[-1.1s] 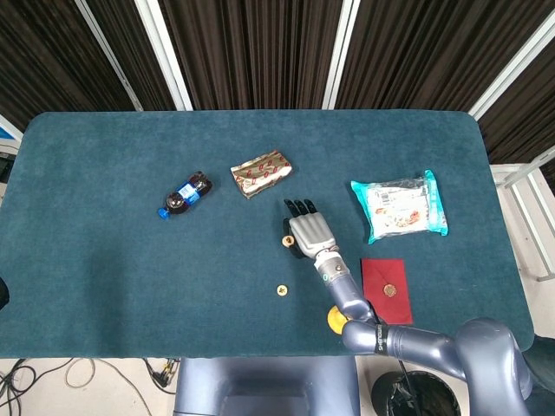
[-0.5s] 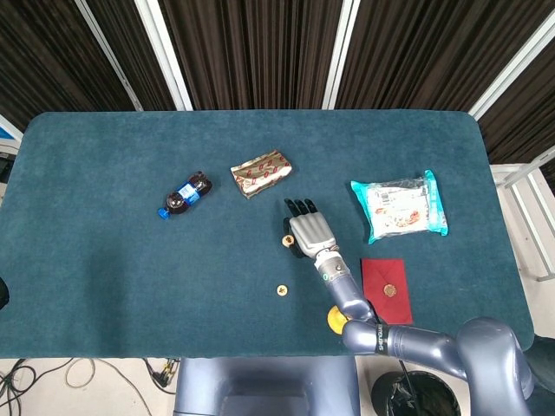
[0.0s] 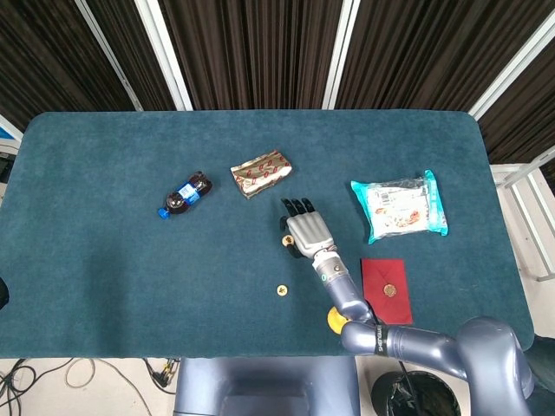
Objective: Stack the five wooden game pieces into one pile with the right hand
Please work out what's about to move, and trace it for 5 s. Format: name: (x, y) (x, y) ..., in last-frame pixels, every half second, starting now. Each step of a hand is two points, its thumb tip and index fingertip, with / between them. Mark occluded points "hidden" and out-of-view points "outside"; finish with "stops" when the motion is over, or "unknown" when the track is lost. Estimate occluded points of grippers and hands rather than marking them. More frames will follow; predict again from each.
right robot hand: (289, 246)/(284, 231) (290, 257)/(281, 238) (290, 292)/(277, 272) (284, 298)/(270, 281) (284, 296)/(273, 280) (285, 296)/(277, 283) (285, 296)/(277, 283) (286, 296)/(278, 285) stops

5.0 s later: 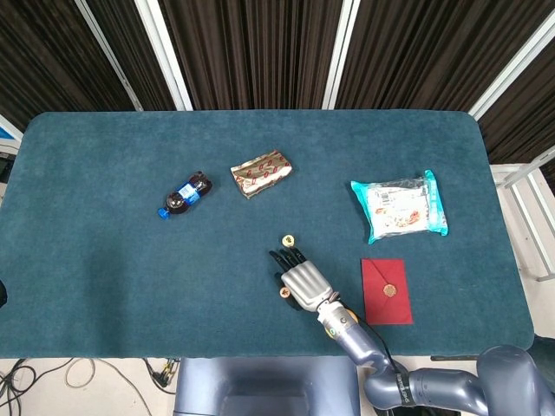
round wooden game piece: (285, 292) (289, 270) (291, 250) (290, 242) stops
right robot hand: (288, 297)/(282, 287) (291, 276)/(285, 264) (293, 256)/(288, 244) (292, 248)/(288, 235) (290, 246)/(287, 234) (290, 245)/(287, 233) (290, 245)/(287, 233) (290, 245)/(286, 233) (290, 245)/(285, 229) (318, 238)/(309, 214) (410, 255)/(408, 215)

